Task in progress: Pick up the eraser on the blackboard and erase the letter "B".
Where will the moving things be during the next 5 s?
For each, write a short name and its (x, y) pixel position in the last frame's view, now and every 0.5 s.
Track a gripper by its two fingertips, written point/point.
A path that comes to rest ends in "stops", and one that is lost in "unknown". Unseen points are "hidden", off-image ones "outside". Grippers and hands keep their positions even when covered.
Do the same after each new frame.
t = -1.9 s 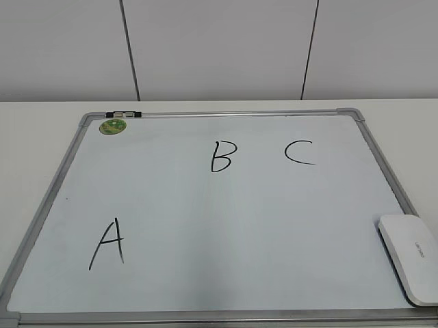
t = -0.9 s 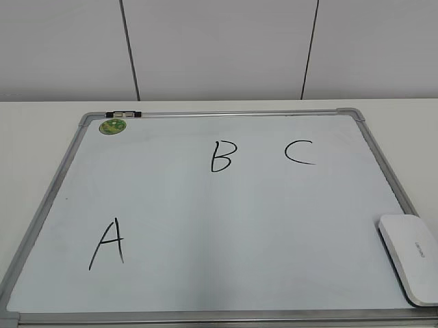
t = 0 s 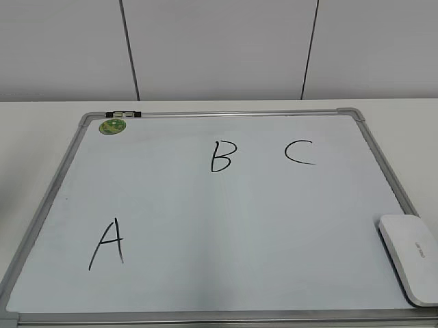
robot's left gripper: outside (12, 151)/(45, 151) (49, 170)/(70, 169) (58, 182)/(72, 181) (61, 180)/(74, 180) (66, 184)/(74, 184) (70, 184)/(71, 184) stops

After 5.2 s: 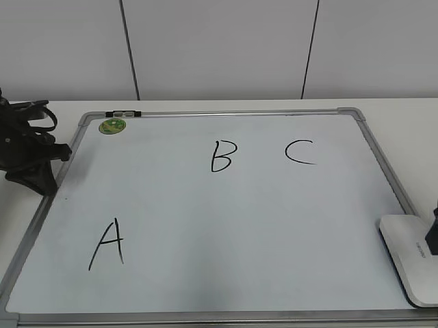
white board eraser: (415, 260) (415, 260) (415, 260) (414, 260) (410, 241) (403, 208) (345, 150) (299, 118) (279, 133) (259, 148) (247, 152)
robot's right gripper: outside (402, 250)/outside (394, 262)/outside (398, 263)/(436, 259) (399, 255)/(437, 250) (389, 213)/(427, 207) (322, 144)/(355, 136) (275, 111)/(304, 106) (231, 121)/(258, 115) (234, 142)/(260, 135) (234, 156)/(259, 148)

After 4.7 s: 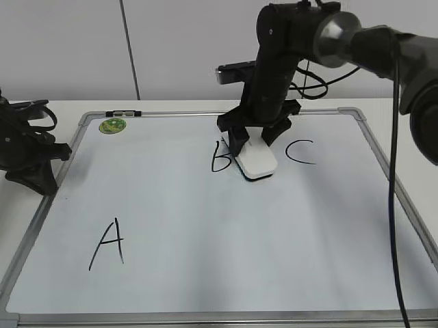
white board eraser: (250, 154) (244, 150) (228, 154) (219, 159) (226, 157) (233, 155) (233, 156) (233, 154) (227, 120) (308, 103) (376, 146)
robot's right gripper: (235, 152)/(261, 144) (231, 150)/(256, 142) (225, 148)/(249, 141) (175, 175)/(199, 160) (182, 171)/(207, 158) (219, 157)/(244, 148) (242, 150)/(268, 142) (213, 163)/(238, 153) (206, 137)/(232, 125) (281, 86)/(311, 72) (384, 148)/(421, 141)

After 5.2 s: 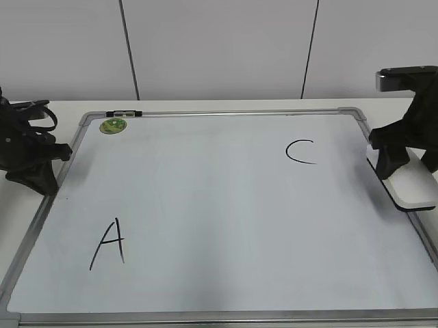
white board eraser: (401, 177) (393, 185) (390, 189) stops
robot's left gripper: (70, 184)/(71, 184) (70, 184)/(71, 184) (70, 184)/(71, 184) (62, 187)/(72, 187) (39, 143)/(70, 142) outside/(7, 78) outside outside outside outside outside
robot's right gripper: (384, 174)/(420, 169) (373, 178)/(408, 176) (372, 188)/(408, 185) (373, 166)/(413, 162) (397, 114)/outside outside outside outside stops

